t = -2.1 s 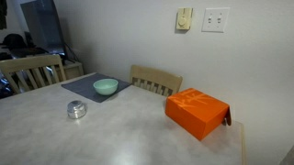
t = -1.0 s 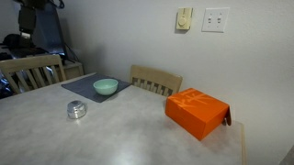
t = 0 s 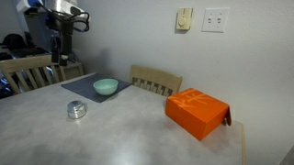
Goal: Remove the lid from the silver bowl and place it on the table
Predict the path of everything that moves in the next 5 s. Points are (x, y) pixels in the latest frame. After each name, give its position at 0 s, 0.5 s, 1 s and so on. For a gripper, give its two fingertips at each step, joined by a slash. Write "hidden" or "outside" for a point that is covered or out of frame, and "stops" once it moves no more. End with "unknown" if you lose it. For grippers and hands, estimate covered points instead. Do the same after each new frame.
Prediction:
gripper: (63, 66)/(55, 63) (82, 80)/(71, 73) (76, 97)/(66, 90) (76, 97)/(66, 91) (76, 104)/(65, 99) (74, 110)/(63, 105) (78, 107)/(66, 102) (85, 105)/(72, 101) (86, 109)/(73, 104) (88, 106)/(76, 101) (87, 104)/(77, 99)

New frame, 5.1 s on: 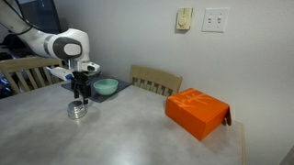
round silver lid: (75, 105) (75, 105) (75, 105) (75, 105) (75, 105) (76, 104) (75, 103) (74, 100) (82, 92) (91, 87) (101, 101)
gripper: (86, 104)/(77, 99) (81, 104)/(75, 98) (78, 105)/(73, 98) (78, 108)/(73, 101) (78, 110)/(73, 103) (77, 109)/(74, 104) (77, 108)/(74, 103) (76, 103)/(72, 98) (79, 92)/(75, 87) (93, 91)/(91, 84) (102, 107)/(100, 99)

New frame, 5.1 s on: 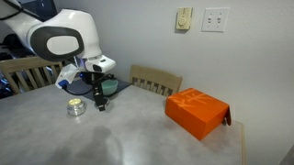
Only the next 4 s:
round silver lid: (102, 103) (108, 112) (113, 114) (117, 116) stops
gripper: (103, 110)/(101, 101) (109, 119)/(107, 111) (114, 119)/(112, 111) (118, 122)/(116, 115) (120, 122)/(117, 114) (120, 122)/(117, 112) (119, 120)/(116, 110) (109, 114)/(105, 104) (96, 108)/(92, 99)

